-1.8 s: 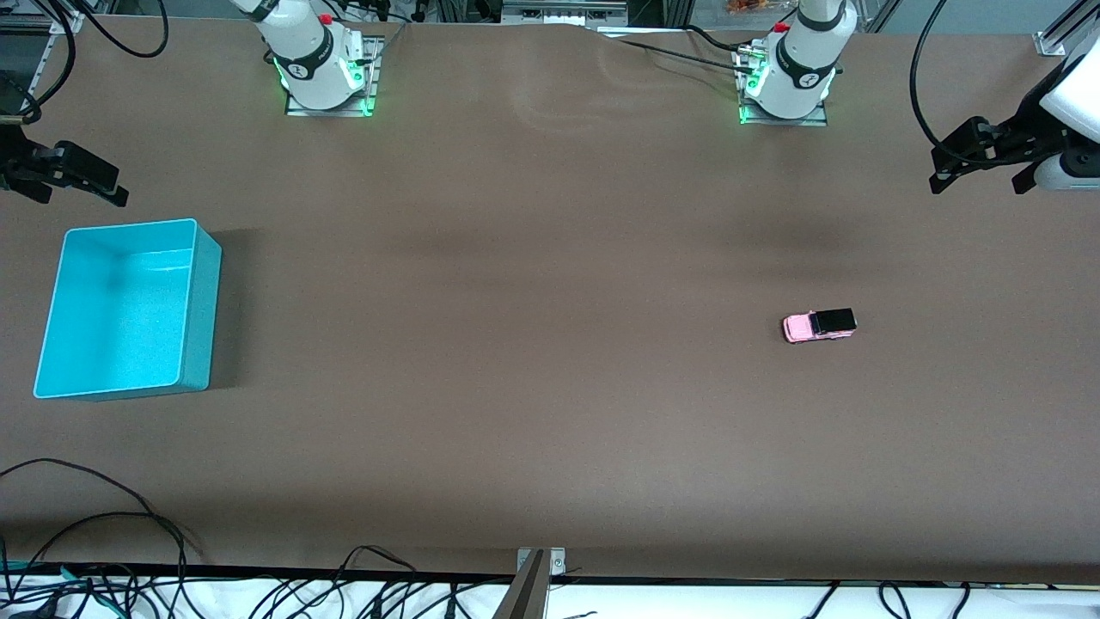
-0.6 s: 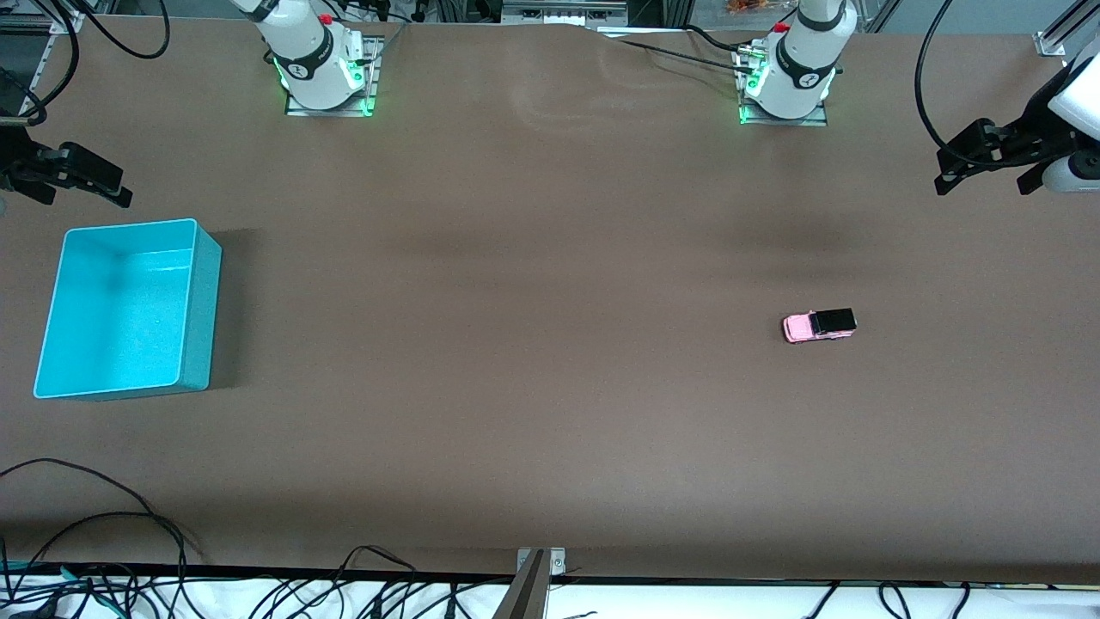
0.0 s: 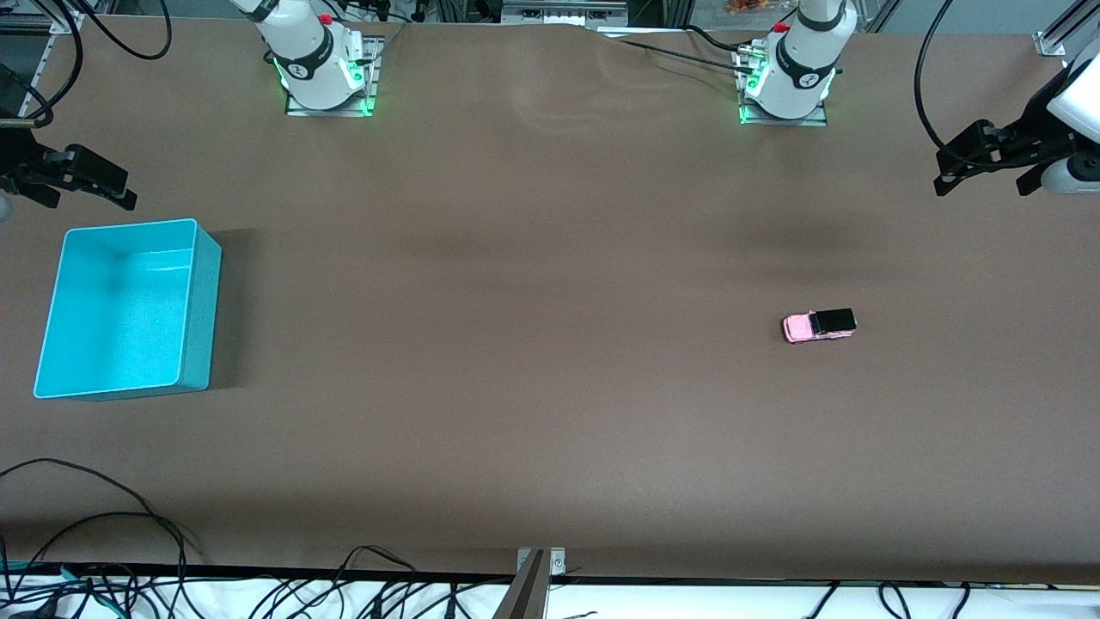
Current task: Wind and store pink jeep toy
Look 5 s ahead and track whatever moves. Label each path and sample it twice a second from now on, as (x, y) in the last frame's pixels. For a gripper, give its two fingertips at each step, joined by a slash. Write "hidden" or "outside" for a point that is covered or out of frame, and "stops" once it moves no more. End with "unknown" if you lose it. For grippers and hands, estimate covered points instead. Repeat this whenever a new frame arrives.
robot's left gripper: (941, 188)/(1016, 187) (941, 188)/(1016, 187) (941, 188)/(1016, 187) (941, 188)/(1016, 188) (939, 190)/(1014, 190) (946, 193)/(1020, 191) (925, 208)/(994, 207) (890, 248)/(950, 246) (854, 281)/(907, 279) (828, 301)/(877, 300) (819, 295)/(861, 319)

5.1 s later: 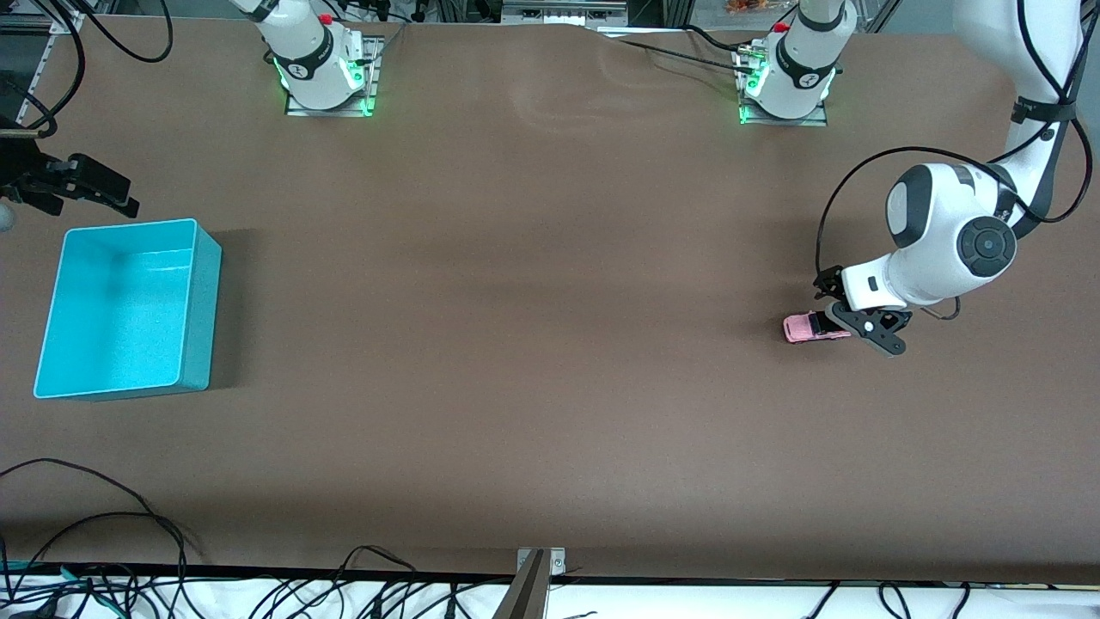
pink toy jeep: (820, 325) (820, 325) (820, 325) (820, 325) (819, 325) (822, 327) (835, 327) (864, 323) (897, 321) (913, 320) (888, 320)
robot's left gripper: (821, 294)/(862, 322) (827, 298)/(844, 340) (824, 299)/(835, 341) (826, 313)/(829, 335) (826, 313)/(826, 335) (827, 313)/(829, 335) (842, 313)/(844, 335) (872, 312)/(874, 333) (915, 309)/(917, 330) (921, 307)/(925, 330) (922, 289)/(924, 335)

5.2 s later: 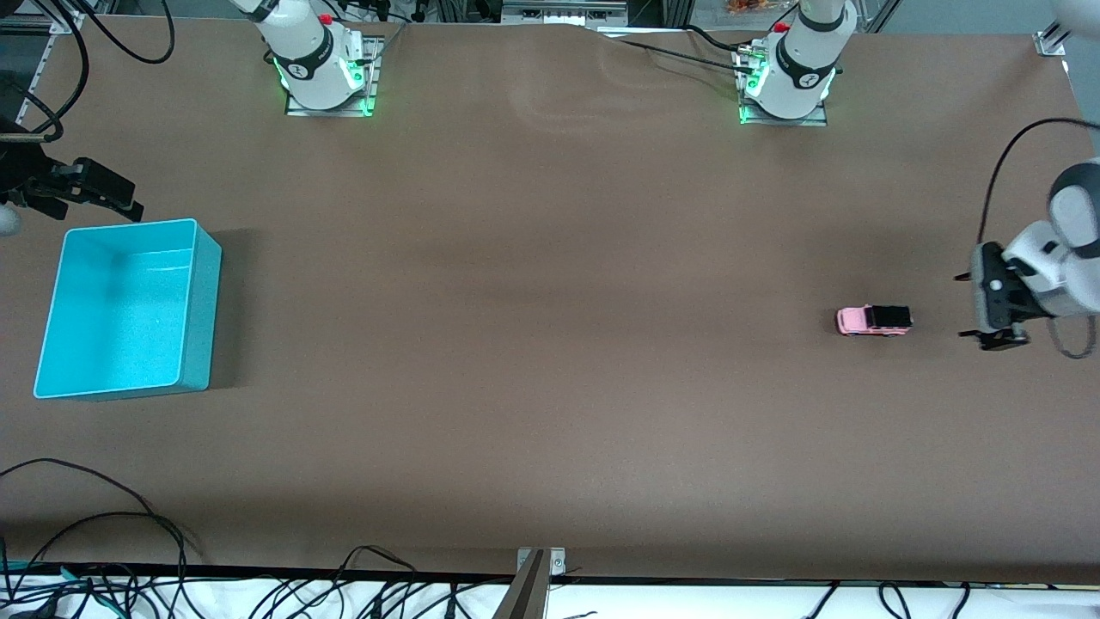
pink toy jeep: (873, 320) (794, 318) (686, 316) (563, 312) (441, 307) (338, 303) (284, 300) (268, 299) stops
robot's left gripper: (962, 281)/(966, 332) (1006, 279)/(1032, 335) (998, 278)/(1037, 334) (990, 252)/(1055, 299) (954, 222)/(1027, 252) (932, 198)/(1006, 211) (927, 183)/(995, 194) (918, 183)/(984, 193) (916, 186)/(982, 194) (919, 189)/(986, 196) (928, 190)/(996, 197)
robot's right gripper: (69, 214)/(138, 215) (73, 214)/(143, 215) (73, 214)/(143, 214) (75, 214)/(144, 216) (89, 223)/(156, 224) (112, 246)/(176, 248) (152, 259)/(214, 253) (186, 281)/(242, 262) (217, 318)/(260, 286) (242, 331)/(268, 289) (255, 320)/(269, 278)

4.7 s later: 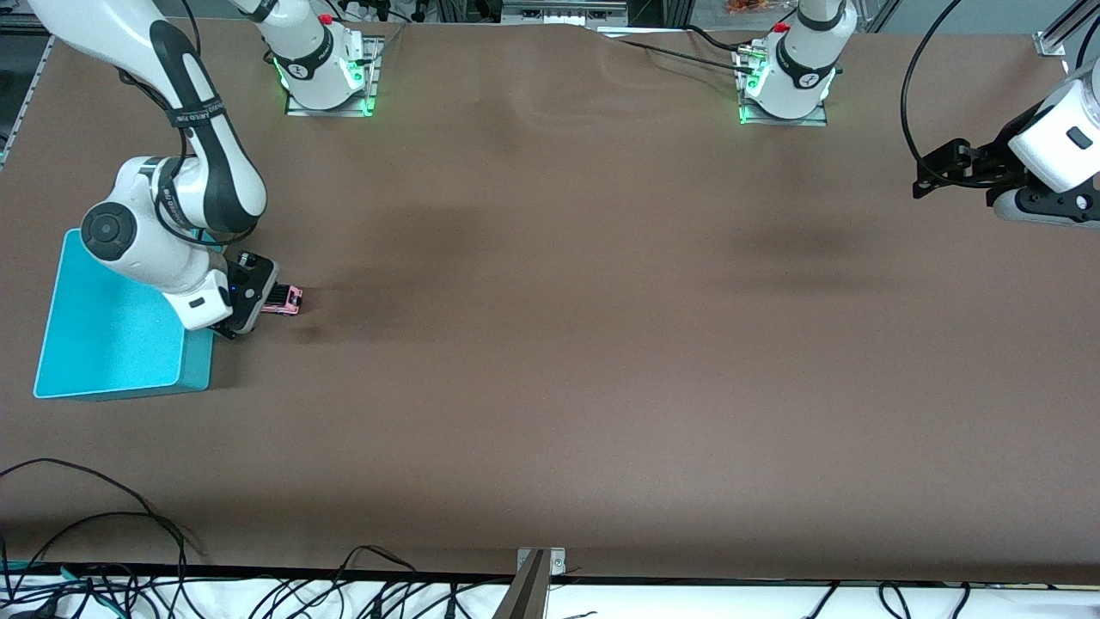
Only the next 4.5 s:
pink toy jeep: (268, 299) (268, 299) (264, 304) (243, 293) (189, 270) (152, 258) (154, 267) (161, 275) stops
robot's left gripper: (919, 190)/(985, 198) (941, 191)/(1010, 197) (951, 200)/(1021, 205) stops
robot's right gripper: (250, 327)/(270, 285) (259, 316)/(270, 275) (269, 319)/(275, 292) (244, 315)/(249, 290) (190, 286)/(192, 261) (147, 272)/(148, 247) (168, 281)/(169, 258) (174, 288)/(176, 266) (162, 310)/(167, 267) (134, 304)/(163, 259)

